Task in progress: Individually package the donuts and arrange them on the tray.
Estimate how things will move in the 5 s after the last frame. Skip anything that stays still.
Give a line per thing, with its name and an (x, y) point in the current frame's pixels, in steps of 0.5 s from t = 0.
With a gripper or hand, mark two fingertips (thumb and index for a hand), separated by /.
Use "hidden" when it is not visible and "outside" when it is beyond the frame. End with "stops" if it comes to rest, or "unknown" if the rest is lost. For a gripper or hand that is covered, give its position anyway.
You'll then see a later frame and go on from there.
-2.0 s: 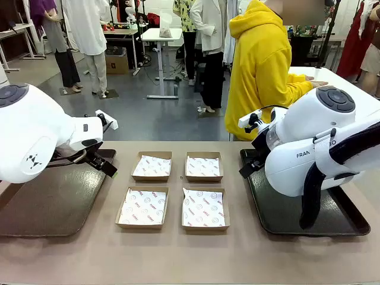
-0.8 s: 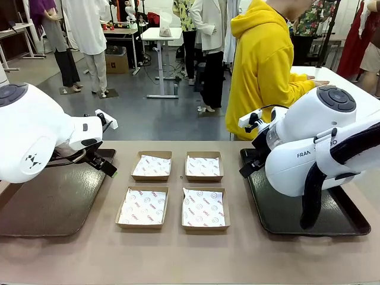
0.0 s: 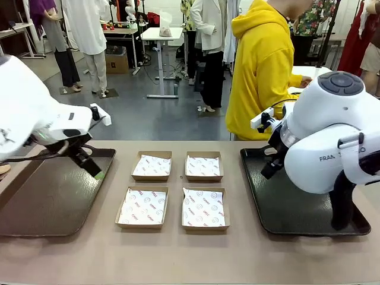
small black serving tray: hidden hidden hidden (309, 93) (299, 93) (286, 99) (256, 103) (220, 107) (191, 111) (188, 116) (181, 121)
red glazed donut: hidden hidden hidden (319, 91) (309, 93) (288, 99) (251, 102) (210, 106) (177, 109) (171, 115) (165, 122)
yellow glazed donut: hidden hidden hidden (313, 85) (309, 87) (299, 94) (270, 100) (235, 106) (206, 111) (205, 116) (200, 122)
chocolate donut with multicoloured sprinkles: hidden hidden hidden (296, 90) (286, 90) (267, 94) (239, 96) (208, 97) (182, 99) (176, 103) (167, 109)
dark donut with pink and white sprinkles: hidden hidden hidden (293, 84) (288, 84) (280, 89) (256, 93) (229, 97) (207, 101) (204, 104) (197, 109)
hand on the left: outside outside outside (315, 98)/(311, 104) (296, 99)/(292, 105) (266, 99)/(262, 105) (229, 99)/(225, 104) (191, 100)/(186, 104) (158, 101)/(153, 104) (149, 106)/(144, 109) (139, 114)/(134, 118)
hand on the right: (312, 80)/(311, 85) outside (301, 83)/(299, 87) (296, 80)/(297, 83) (294, 80)/(296, 83) (294, 87)/(298, 88) (273, 94)/(279, 96) (248, 101)/(254, 104) (228, 107)/(234, 112) (231, 110)/(235, 114) (225, 114)/(230, 118)
robot's left gripper: (96, 178)/(81, 161) (52, 187)/(39, 169) (51, 189)/(39, 170) (48, 175)/(37, 177) (12, 137)/(12, 165) outside outside outside stops
robot's right gripper: (287, 161)/(268, 178) (297, 171)/(277, 189) (296, 172)/(276, 190) (297, 176)/(286, 182) (334, 175)/(342, 156) (360, 175)/(369, 152) (367, 172)/(377, 149) stops

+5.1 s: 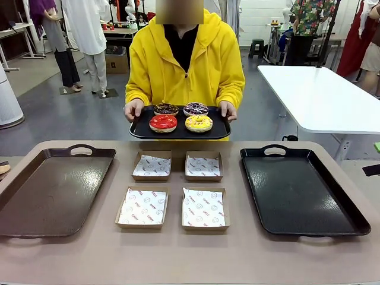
small black serving tray: (180, 122) (182, 123) (195, 120) (205, 116) (197, 113) (193, 111) stops
red glazed donut: (163, 123) (164, 124) (179, 121) (190, 117) (182, 114) (178, 112) (178, 111) stops
yellow glazed donut: (199, 123) (200, 123) (211, 121) (221, 117) (213, 114) (209, 112) (209, 112) stops
chocolate donut with multicoloured sprinkles: (166, 110) (167, 110) (180, 108) (189, 105) (182, 102) (178, 101) stops
dark donut with pink and white sprinkles: (196, 110) (197, 110) (208, 108) (216, 105) (208, 102) (204, 101) stops
hand on the left: (137, 115)/(132, 119) (138, 116)/(134, 120) (153, 114)/(149, 117) (164, 110)/(161, 113) (157, 107)/(153, 110) (154, 106)/(149, 109) (155, 106)/(150, 110) stops
hand on the right: (224, 115)/(229, 119) (224, 115)/(229, 119) (234, 112)/(240, 117) (240, 108)/(246, 113) (232, 105)/(238, 111) (230, 105)/(234, 110) (230, 104)/(235, 110) stops
robot's right gripper: (367, 172)/(376, 149) (366, 172)/(376, 149) (366, 172)/(375, 149) (320, 157)/(312, 138) (278, 158)/(254, 153) (272, 166)/(245, 164) (272, 165)/(246, 162) (251, 186)/(218, 183) (238, 201)/(208, 199) (239, 204)/(210, 203) (230, 209)/(219, 209)

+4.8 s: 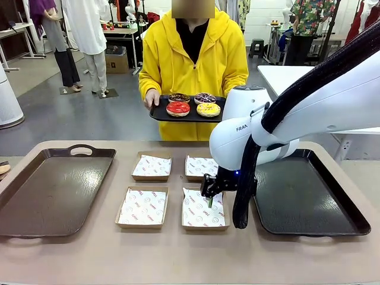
paper-lined cardboard box: (205, 209) (205, 209) (205, 208) (201, 198) (202, 167) (209, 128) (210, 119) (209, 119) (210, 119) (211, 119) (213, 119)
chocolate donut with multicoloured sprinkles: (179, 99) (179, 98) (179, 98) (179, 98) (179, 98) (179, 97) (179, 98) (179, 98) (180, 91) (186, 87) (197, 99)
hand on the left: (157, 105)/(151, 108) (156, 104)/(151, 108) (156, 104)/(150, 108) (156, 104)/(151, 107) (157, 103)/(151, 107) (156, 101)/(149, 107) (162, 99)/(162, 103) (172, 99)/(186, 97) (172, 93)/(189, 89) (170, 88)/(187, 84) (164, 96)/(174, 95)
robot's right gripper: (232, 209)/(217, 209) (226, 210)/(223, 210) (226, 210)/(225, 210) (223, 208)/(223, 208) (225, 159)/(225, 159) (230, 124)/(230, 124) (228, 116)/(228, 116) stops

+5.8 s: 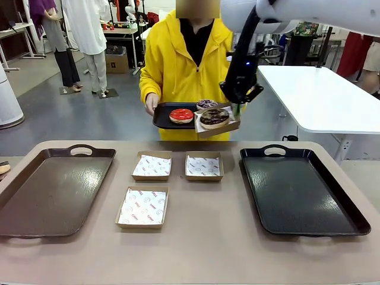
paper-lined cardboard box: (217, 120) (267, 133) (283, 148) (291, 164) (292, 166) (292, 166) (295, 173) (298, 182) (294, 189) (290, 195) (287, 198)
small black serving tray: (196, 116) (188, 116) (189, 115) (192, 113) (195, 112) (198, 111) stops
red glazed donut: (181, 116) (173, 117) (174, 115) (177, 113) (180, 112) (182, 111) stops
yellow glazed donut: hidden (202, 116) (205, 115) (209, 114) (212, 113) (214, 112) stops
chocolate donut with multicoloured sprinkles: (214, 118) (262, 132) (277, 149) (285, 166) (286, 169) (286, 168) (289, 176) (292, 185) (287, 191) (283, 197) (281, 200)
dark donut with pink and white sprinkles: (207, 106) (199, 106) (200, 105) (203, 104) (206, 103) (208, 102) stops
hand on the left: (154, 109)/(153, 114) (147, 110)/(144, 114) (150, 108)/(145, 112) (154, 106)/(148, 111) (158, 105)/(152, 109) (161, 104)/(155, 108) (163, 105)/(156, 108) stops
hand on the right: outside (222, 113)/(228, 116) (225, 111)/(231, 115) (230, 109)/(235, 113) (232, 109)/(238, 113) (235, 109)/(240, 112) (237, 109)/(242, 113) (238, 109)/(243, 113) stops
robot's left gripper: outside (23, 140)/(9, 163) (87, 164)/(58, 173) (112, 184)/(82, 186) (121, 198)/(91, 196) (119, 194)/(89, 193) (121, 194)/(91, 193) (128, 198)/(97, 196) (128, 204)/(98, 200) (132, 209)/(103, 205) (135, 207)/(106, 204)
robot's right gripper: (237, 115)/(237, 115) (293, 126)/(293, 126) (315, 153)/(315, 153) (313, 163)/(313, 163) (313, 162)/(313, 162) (313, 162)/(313, 162) (313, 164)/(313, 164) (325, 184)/(325, 184) (320, 190)/(319, 190) (311, 196)/(310, 196) (309, 196)/(309, 196)

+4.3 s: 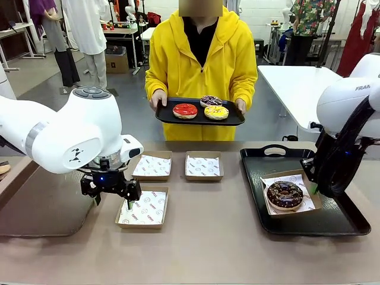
paper-lined cardboard box: (292, 194) (287, 197) (287, 199) (287, 202) (288, 204) stops
paper-lined cardboard box: (142, 207) (142, 207) (142, 207) (142, 207) (142, 207) (143, 207) (143, 207) (148, 176) (154, 145) (158, 120) (159, 122)
chocolate donut with multicoloured sprinkles: (284, 195) (281, 199) (280, 202) (281, 204) (282, 206) stops
dark donut with pink and white sprinkles: (211, 102) (211, 102) (211, 102) (211, 101) (211, 101) (211, 100) (210, 99) (210, 100) (209, 101) (208, 99) (203, 88)
hand on the left: (164, 105)/(157, 109) (164, 106)/(157, 109) (164, 106)/(157, 109) (164, 105)/(157, 108) (164, 104)/(157, 108) (164, 104)/(157, 107) (163, 103)/(156, 106) (177, 101)/(177, 102) (190, 100)/(198, 98) (200, 96)/(214, 93) (197, 89)/(212, 85)
robot's left gripper: (130, 207)/(101, 204) (134, 207)/(105, 204) (136, 208)/(107, 205) (133, 209)/(112, 207) (130, 208)/(122, 208) (127, 209)/(123, 209) (126, 207)/(126, 207) (132, 172)/(132, 172) (134, 126)/(134, 127) (140, 120)/(139, 120) (141, 122)/(140, 122)
robot's right gripper: (313, 193)/(313, 193) (310, 196)/(309, 196) (309, 198)/(308, 198) (312, 199)/(303, 199) (317, 198)/(298, 197) (323, 197)/(294, 195) (326, 191)/(295, 189) (363, 156)/(342, 138) (379, 160)/(374, 132) outside outside

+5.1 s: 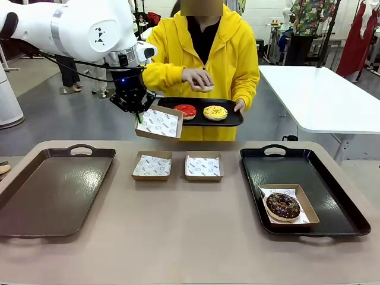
paper-lined cardboard box: (159, 123) (159, 123) (159, 124) (159, 125) (159, 125) (159, 125) (151, 126) (117, 130) (79, 142) (61, 159) (62, 159)
small black serving tray: (199, 112) (201, 112) (202, 112) (201, 112) (194, 111) (189, 112) (188, 113) (192, 112) (197, 111) (199, 110) (200, 110)
red glazed donut: (185, 112) (186, 113) (187, 113) (186, 113) (179, 111) (173, 112) (172, 112) (176, 111) (182, 111) (185, 110) (185, 109)
yellow glazed donut: (215, 113) (216, 113) (217, 113) (216, 112) (210, 112) (204, 113) (203, 113) (208, 112) (213, 112) stops
dark donut with pink and white sprinkles: (202, 85) (178, 93) (165, 117) (161, 123) (161, 123) (162, 123) (155, 125) (123, 131) (86, 143) (68, 160) (69, 160)
hand on the left: (196, 87)/(212, 84) (169, 92)/(189, 89) (158, 114)/(179, 113) (160, 102)/(168, 105) (158, 94)/(153, 100) (153, 102)/(147, 108) (149, 105)/(144, 110) (150, 106)/(146, 110) (156, 105)/(152, 109) (160, 104)/(156, 109) (161, 103)/(156, 107)
hand on the right: (235, 110)/(242, 113) (235, 110)/(242, 113) (236, 109)/(242, 112) (235, 108)/(242, 111) (229, 109)/(236, 112) (224, 111)/(231, 113) (223, 111)/(230, 113) (228, 109)/(233, 112) (233, 109)/(239, 112) (237, 108)/(242, 112) (236, 108)/(242, 111)
robot's left gripper: (141, 122)/(140, 122) (141, 121)/(140, 121) (141, 121)/(140, 121) (141, 121)/(140, 121) (141, 121)/(140, 121) (141, 121)/(140, 121) (140, 123)/(139, 123) (93, 123)/(93, 123) (55, 141)/(55, 141) (42, 155)/(41, 155) (42, 155)/(41, 155)
robot's right gripper: outside outside outside outside outside outside (379, 164)/(378, 136) (348, 125)/(335, 101) (304, 121)/(281, 107) (287, 126)/(263, 114) (286, 127)/(263, 115)

